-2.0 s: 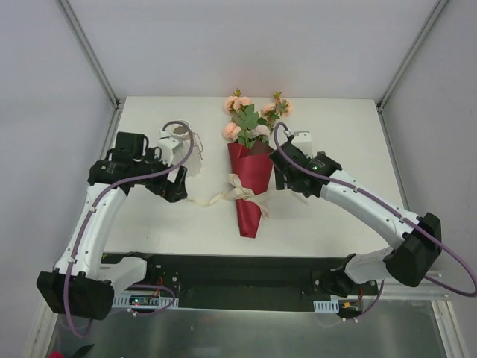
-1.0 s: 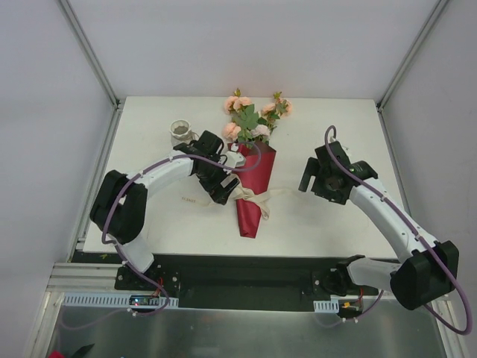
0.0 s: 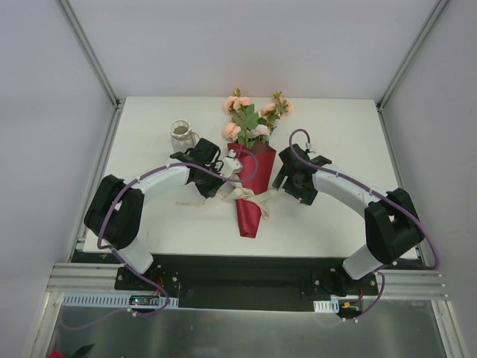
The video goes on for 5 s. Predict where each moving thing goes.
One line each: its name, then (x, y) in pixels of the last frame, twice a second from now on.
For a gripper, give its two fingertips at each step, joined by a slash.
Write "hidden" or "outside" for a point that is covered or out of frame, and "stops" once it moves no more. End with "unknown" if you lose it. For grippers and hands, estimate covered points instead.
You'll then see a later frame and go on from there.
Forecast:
dark red wrapping paper: (251, 183) (251, 183) (251, 183) (251, 183) (251, 183) (251, 183) (251, 183) (251, 183) (254, 180) (258, 182) (263, 187)
robot's left gripper: (214, 195)/(214, 195) (213, 192)/(214, 193) (211, 191)/(211, 192) (171, 175)/(172, 176) (114, 175)/(137, 182) (120, 173)/(149, 181) (128, 179)/(156, 185) (129, 183)/(156, 189) (130, 186)/(157, 193) stops
robot's right gripper: (279, 189)/(301, 201) (274, 185)/(291, 197) (283, 192)/(284, 192) (323, 178)/(323, 178) (359, 176)/(363, 181) (272, 180)/(299, 173) (241, 228)/(255, 206) (240, 231)/(249, 209) (240, 221)/(248, 202) (241, 202)/(254, 185) (259, 183)/(285, 179)

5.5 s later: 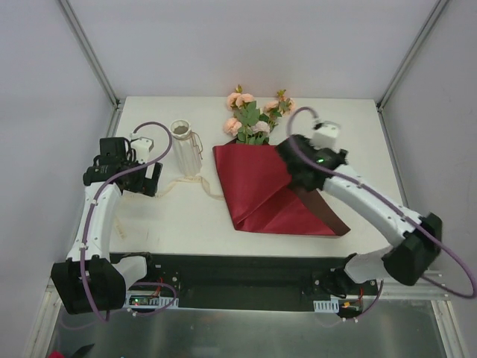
dark red wrapping paper: (268, 193) (268, 193) (268, 193) (265, 192) (263, 191) (262, 190) (263, 192) (257, 191) (250, 191) (245, 193) (241, 199)
robot's left gripper: (129, 181)/(156, 189) (133, 176)/(159, 184) (132, 177)/(159, 186) (132, 178)/(158, 186) (127, 177)/(155, 186) (123, 173)/(152, 181) (122, 173)/(150, 182) (122, 173)/(150, 182) (115, 169)/(145, 177) (110, 166)/(141, 171) (105, 164)/(138, 169)
robot's right gripper: (305, 159)/(333, 169) (282, 171)/(303, 177) (282, 174)/(289, 175) (256, 160)/(256, 160) (189, 177)/(204, 170) (260, 152)/(280, 148) (260, 166)/(275, 165) (257, 169)/(265, 168) (260, 169)/(260, 169) (258, 169)/(258, 169) (248, 233)/(248, 232)

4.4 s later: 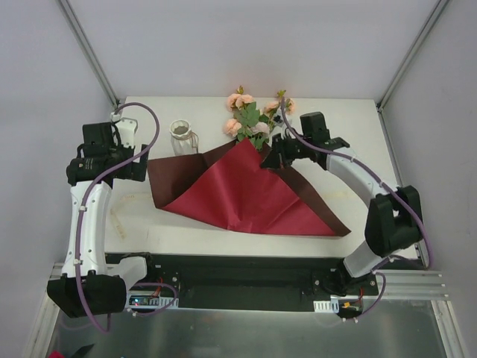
dark red wrapping paper: (245, 192) (242, 197) (238, 211) (239, 226) (239, 227) stops
robot's right gripper: (260, 166)/(260, 166) (247, 226)/(247, 225) (250, 265)/(254, 245) (247, 199)/(269, 180) (243, 155)/(255, 151) (241, 152)/(250, 150) (240, 155)/(247, 154) (241, 158)/(250, 156) (241, 154)/(251, 153) (243, 154)/(252, 153) (246, 156)/(249, 156)

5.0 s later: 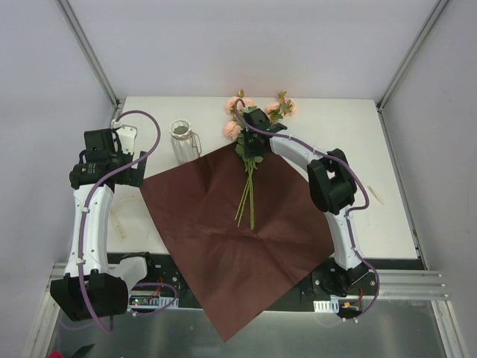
long peach rose stem: (247, 142) (242, 128) (199, 61) (185, 19) (178, 28) (167, 49) (158, 63) (154, 70) stops
pale pink rose stem: (254, 157) (253, 157) (253, 157) (253, 157) (253, 157) (253, 157) (253, 157) (253, 157) (255, 156) (257, 148) (256, 127)
robot's left gripper: (106, 171)/(137, 178) (106, 170)/(137, 177) (99, 167)/(131, 170) (99, 168)/(130, 171) (99, 170)/(131, 172) (98, 171)/(129, 174) (98, 172)/(129, 174) (99, 172)/(130, 175) stops
robot's right gripper: (247, 156)/(248, 156) (247, 142)/(248, 142) (209, 95)/(210, 94) (182, 35)/(183, 34) (176, 55)/(177, 54) (169, 104)/(177, 98) (189, 111)/(212, 94) (243, 161)/(259, 156) (252, 166)/(263, 165) (258, 164)/(261, 164) (261, 132)/(261, 132)

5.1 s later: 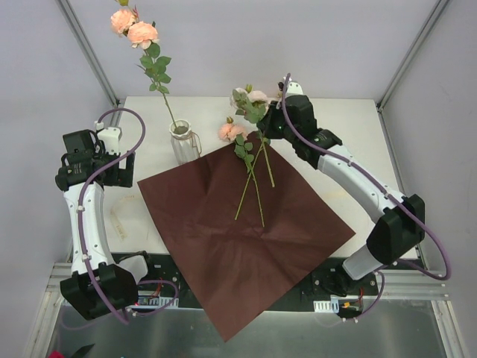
pale pink rose stem: (256, 121) (247, 176) (247, 182) (247, 187) (245, 186) (234, 117) (212, 76) (187, 50) (172, 78) (156, 108) (155, 110)
robot's right gripper: (258, 125)/(259, 125) (253, 180)/(253, 179) (243, 191)/(258, 185) (244, 194)/(254, 190) (248, 194)/(248, 194) (234, 146)/(235, 146) (200, 46)/(200, 46) (179, 61)/(179, 61) (173, 106)/(182, 101) (204, 116)/(227, 103) (242, 160)/(263, 151)

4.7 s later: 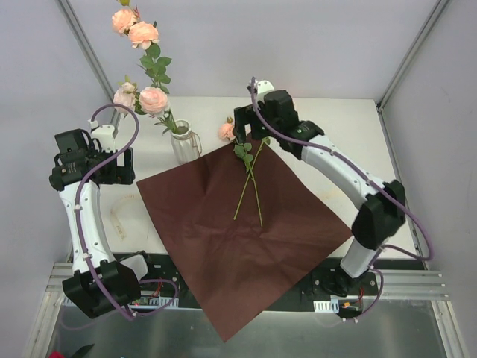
short peach rose stem: (243, 156) (243, 156) (243, 156) (243, 155) (241, 147) (221, 91) (199, 50) (181, 51) (185, 70) (191, 89) (195, 107)
robot's left gripper: (103, 173)/(133, 175) (102, 173)/(132, 176) (101, 174)/(132, 177) (100, 175)/(131, 179) (99, 175)/(130, 179) (98, 173)/(129, 176) (105, 167)/(136, 171) (114, 167)/(142, 172) (114, 167)/(143, 172) (113, 170)/(142, 175) (110, 170)/(139, 175)
robot's right gripper: (232, 133)/(255, 124) (241, 162)/(259, 154) (237, 162)/(251, 155) (241, 159)/(248, 156) (242, 152)/(242, 152) (234, 68)/(234, 68) (184, 50)/(184, 50) (178, 50)/(178, 50) (178, 76)/(178, 76) (187, 107)/(211, 94) (237, 119)/(261, 116)

